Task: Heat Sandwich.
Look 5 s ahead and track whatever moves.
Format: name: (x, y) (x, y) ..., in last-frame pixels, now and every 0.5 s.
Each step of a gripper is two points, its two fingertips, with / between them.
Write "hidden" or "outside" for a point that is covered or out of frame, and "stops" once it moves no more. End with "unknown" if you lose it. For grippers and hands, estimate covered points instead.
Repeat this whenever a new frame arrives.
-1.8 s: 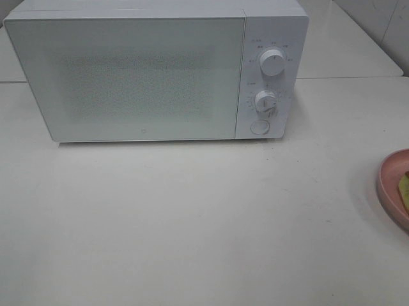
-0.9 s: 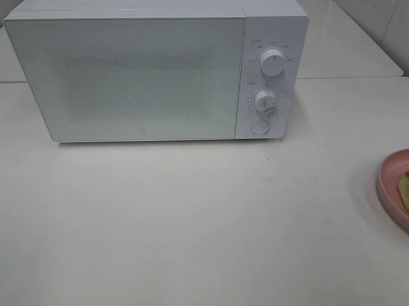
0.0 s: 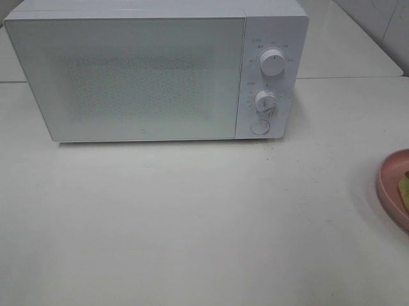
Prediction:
black robot gripper: outside outside (377, 85)/(382, 83) (349, 78)/(354, 75) (327, 100)/(333, 98) (294, 125)/(300, 124) (277, 136)/(283, 135) (282, 126)/(286, 128) (292, 125)/(294, 130) (295, 140)/(296, 145) (288, 150)/(289, 155)

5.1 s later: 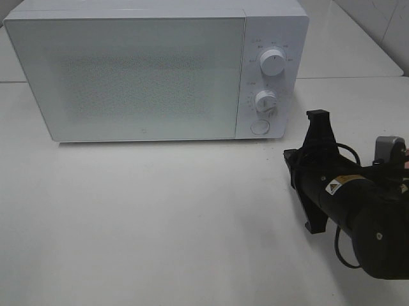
white microwave door: (135, 80) (135, 80) (135, 80) (135, 80) (135, 80) (135, 80) (108, 107) (82, 135) (67, 149) stops
black robot gripper: (286, 151)/(287, 156) (272, 136)/(272, 142) (262, 131)/(263, 135) (258, 126)/(259, 130) (259, 125)/(260, 129) (258, 124)/(259, 129) (258, 124)/(258, 129) (257, 124)/(258, 129) (258, 125)/(259, 129) (262, 126)/(262, 130) (265, 127)/(266, 131)

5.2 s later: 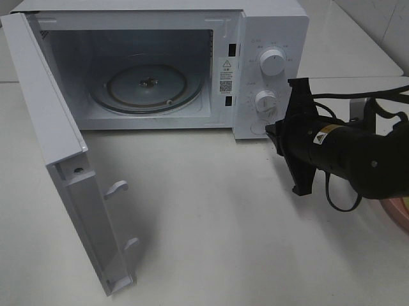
black robot gripper: (267, 127)/(267, 131) (270, 141)/(272, 144) (282, 172)/(290, 174) (301, 225)/(331, 228) (313, 225)/(343, 226) (359, 190)/(386, 186) (384, 186)/(407, 180) (371, 206)/(397, 196) (364, 216)/(389, 203) (375, 217)/(390, 206) (386, 215)/(393, 209)

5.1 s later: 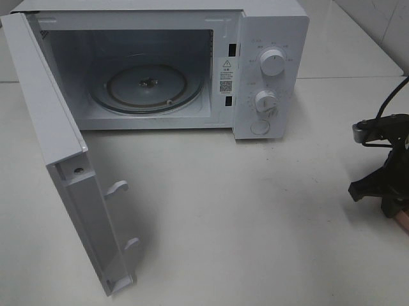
pink plate with sandwich: (408, 191) hidden hidden hidden (396, 172) (356, 173) (315, 173) (281, 172) (259, 169) (247, 171) (242, 167)
black robot gripper: (388, 215)/(394, 210) (401, 216)/(406, 211) (407, 214)/(408, 209) (400, 212)/(405, 208) (379, 205)/(383, 201) (353, 213)/(355, 208) (326, 220)/(328, 214) (306, 223)/(306, 217) (297, 219)/(296, 213) (298, 209)/(296, 203) (296, 201)/(294, 195)

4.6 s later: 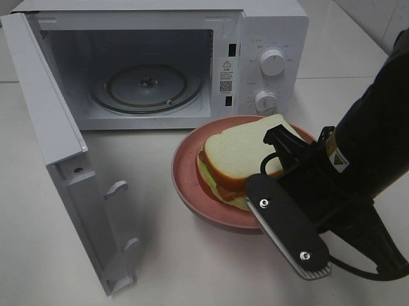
pink plate with sandwich: (245, 171) (241, 167) (215, 147) (184, 132) (162, 117) (150, 112) (147, 100) (148, 92) (150, 86) stops
black robot gripper: (298, 207)/(296, 200) (295, 200)/(293, 193) (262, 177)/(260, 171) (226, 159)/(224, 154) (200, 142)/(198, 137) (182, 136)/(181, 131) (170, 125)/(168, 119) (166, 117)/(165, 112) (165, 111)/(164, 105) (163, 108)/(163, 101) (163, 111)/(163, 99)

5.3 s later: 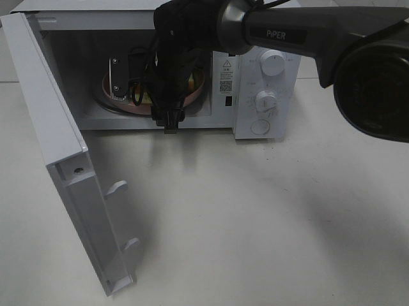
black robot gripper: (163, 112)/(162, 98) (167, 114)/(166, 98) (178, 119)/(177, 103) (199, 137)/(199, 121) (226, 156)/(228, 140) (259, 177)/(268, 162) (286, 194)/(300, 179) outside outside outside outside

